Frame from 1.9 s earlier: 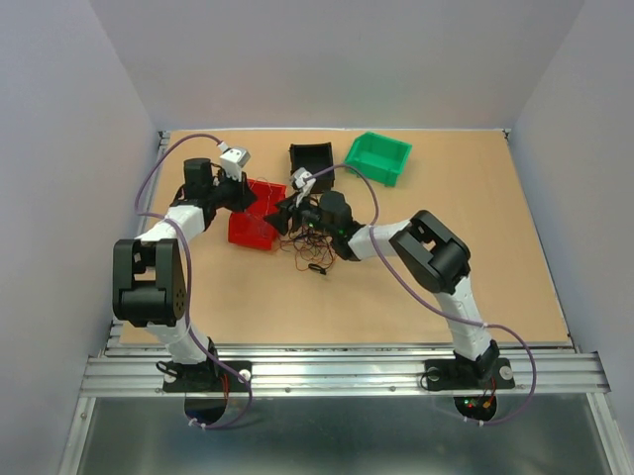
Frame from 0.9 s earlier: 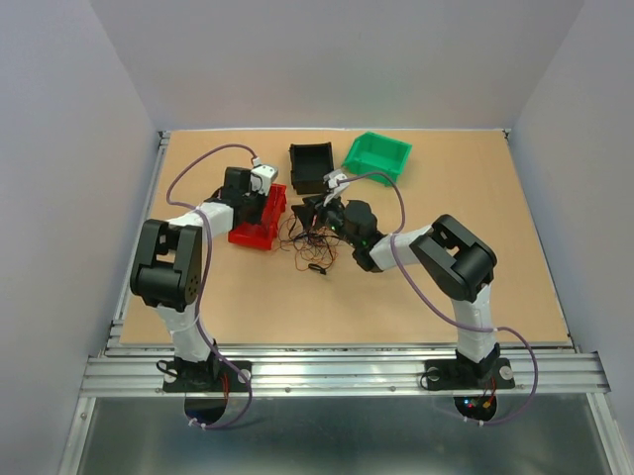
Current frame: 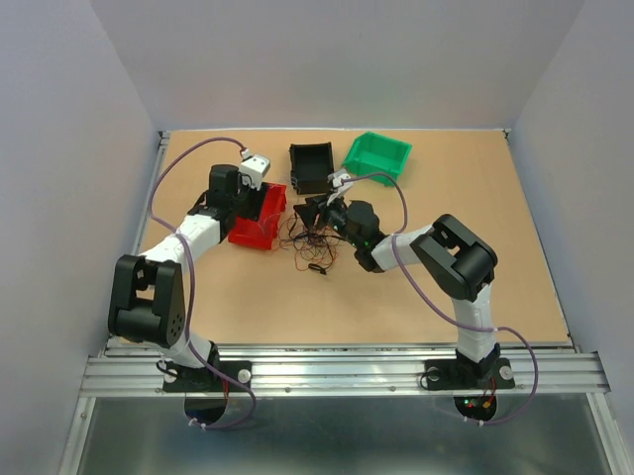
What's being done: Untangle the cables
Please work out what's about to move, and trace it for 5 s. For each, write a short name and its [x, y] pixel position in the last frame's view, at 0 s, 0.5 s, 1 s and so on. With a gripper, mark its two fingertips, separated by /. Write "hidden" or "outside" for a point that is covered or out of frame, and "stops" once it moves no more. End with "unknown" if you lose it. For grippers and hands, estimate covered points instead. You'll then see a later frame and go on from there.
thin pale wire: [270, 214] [275, 211] [274, 214] [273, 215] [276, 211] [264, 214] [254, 216] stops
robot's left gripper: [247, 199]/[262, 206] [256, 187]/[276, 205] [276, 162]/[293, 184] [286, 181]/[287, 183] [276, 179]/[276, 179] [248, 187]/[248, 187] [236, 192]/[236, 192] [239, 209]/[239, 209] [251, 204]/[251, 204] stops
robot's right gripper: [295, 204]/[305, 198] [307, 203]/[321, 197] [313, 197]/[328, 191] [321, 198]/[335, 193] stops

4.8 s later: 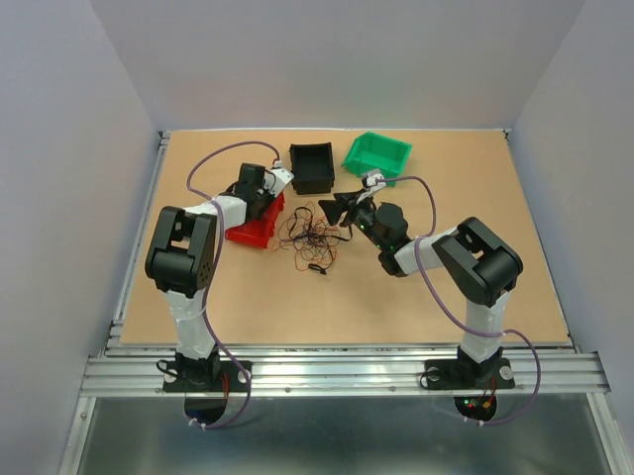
robot's left gripper: [257, 207]/[257, 207] [256, 206]/[256, 206] [251, 193]/[259, 199] [249, 188]/[261, 198] [237, 169]/[253, 181] [240, 198]/[249, 209] [243, 208]/[250, 215] [248, 205]/[248, 205] [264, 211]/[264, 211] [258, 210]/[261, 212] [250, 188]/[264, 199]
robot's right gripper: [320, 199]/[333, 194] [320, 199]/[333, 193] [320, 199]/[333, 193] [321, 200]/[334, 195] [320, 201]/[333, 195] [320, 200]/[333, 195] [320, 201]/[333, 195] [320, 201]/[333, 195] [320, 200]/[333, 195] [321, 211]/[334, 204] [316, 224]/[331, 215]

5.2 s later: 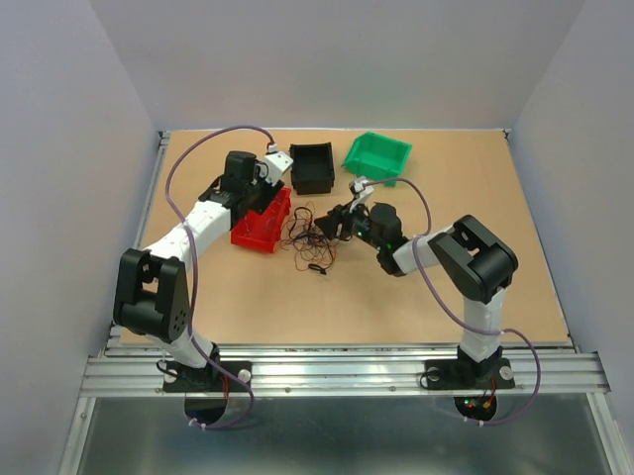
tangle of thin wires: [310, 238] [313, 237] [321, 238] [322, 250] [322, 257] stops
thin orange wire: [315, 238] [322, 230] [328, 205] [330, 196] [359, 136] [376, 101] [372, 109] [368, 116] [365, 137] [375, 149] [379, 154]
flat black cable: [315, 237] [318, 236] [330, 225] [334, 239] [337, 247] stops
robot's left gripper: [253, 188]/[266, 200] [276, 169]/[291, 183] [298, 161]/[311, 178] [329, 184]/[337, 208] [348, 213]/[351, 223] [347, 214]/[350, 223] [297, 173]/[308, 182] [284, 170]/[296, 177] stops
robot's right gripper: [314, 220]/[325, 214] [334, 200]/[334, 200] [340, 157]/[340, 157] [339, 148]/[339, 148] [358, 96]/[358, 96] outside [373, 23]/[373, 23] [380, 69]/[380, 69] [383, 113]/[383, 113] [406, 139]/[406, 139] [398, 147]/[398, 147]

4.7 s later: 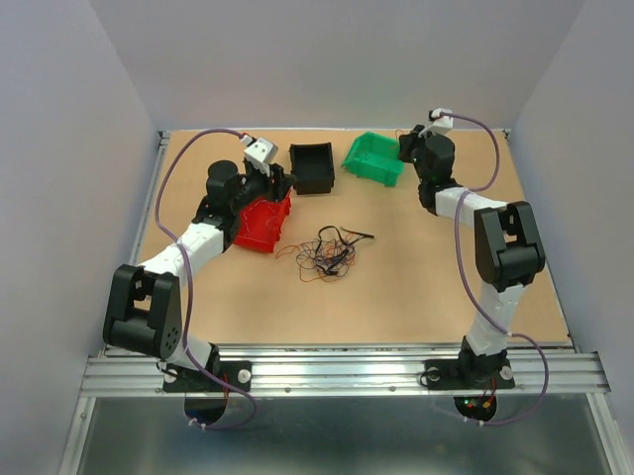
tangle of thin wires: [322, 258] [322, 258] [322, 258] [322, 258] [323, 259] [329, 260] [339, 262] [341, 262] [343, 260] [337, 243] [335, 226]
flat black cable: [338, 247] [337, 248] [336, 249] [336, 250] [338, 252] [347, 250] [359, 245] [357, 254] [359, 257] [356, 193] [340, 127]
robot's left gripper: [284, 169]/[296, 177] [284, 169]/[297, 177] [291, 172]/[304, 183] [303, 183]/[315, 198] [330, 213]/[335, 233] [324, 204]/[331, 224] [328, 208]/[335, 231] [343, 223]/[346, 250] [350, 243]/[350, 243] [359, 160]/[359, 160] [323, 39]/[323, 39]
robot's right gripper: [402, 136]/[402, 136] [394, 151]/[400, 152] [371, 161]/[385, 161] [341, 248]/[355, 237] [340, 254]/[352, 244] [351, 218]/[351, 218] [366, 216]/[366, 216] [365, 213]/[365, 213] [375, 211]/[375, 211] [390, 210]/[390, 210] [388, 220]/[388, 220]

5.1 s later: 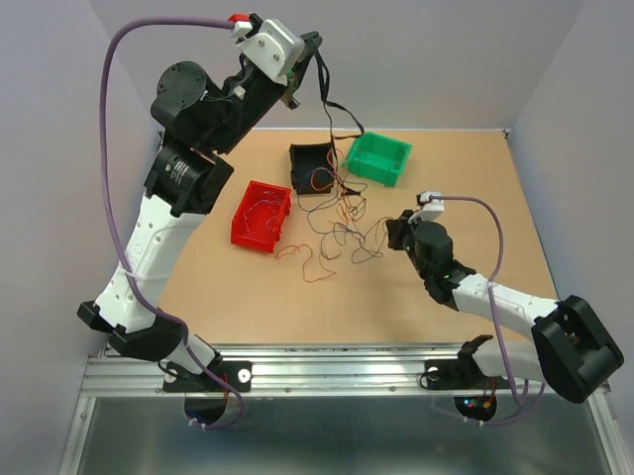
tangle of thin wires: [336, 224] [334, 240] [333, 257] [333, 254] [330, 247] stops
flat black cable: [336, 119] [350, 148] [365, 178] [342, 145] [297, 117] [338, 123] [329, 117] [316, 109] [314, 98] [311, 87] [316, 113]
robot's left gripper: [319, 34]/[319, 34] [345, 88]/[345, 88] [372, 121]/[372, 121] [345, 45]/[345, 45] [279, 13]/[279, 13] [342, 62]/[342, 62] [315, 56]/[315, 56] [299, 74]/[299, 74] [294, 49]/[294, 49] [293, 20]/[293, 20] [302, 66]/[302, 66]
robot's right gripper: [388, 220]/[388, 220] [372, 226]/[393, 212] [343, 217]/[358, 197] [339, 220]/[341, 216] [342, 247]/[347, 244] [353, 258]/[364, 252] [357, 264]/[369, 257] [356, 265]/[368, 258] stops

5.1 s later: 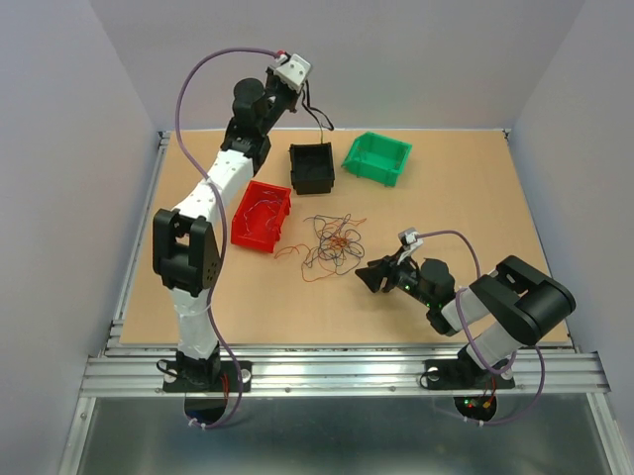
flat black cable: [316, 119] [309, 147] [308, 158] [311, 165] stops
robot's left gripper: [302, 73]/[302, 73] [294, 112]/[294, 112] [277, 108]/[277, 108] [311, 128]/[311, 128] [310, 142]/[310, 142] [312, 168]/[312, 168] [313, 162]/[314, 167] [307, 143]/[312, 162] [307, 145]/[312, 162] [307, 168]/[318, 184] [299, 178]/[312, 192]
robot's right gripper: [355, 269]/[366, 262] [355, 269]/[366, 262] [355, 269]/[365, 263] [355, 269]/[365, 262] [355, 267]/[365, 260] [355, 266]/[366, 260] [355, 266]/[366, 260] [355, 260]/[366, 253] [343, 218]/[357, 212] [340, 213]/[349, 212] [341, 222]/[341, 222]

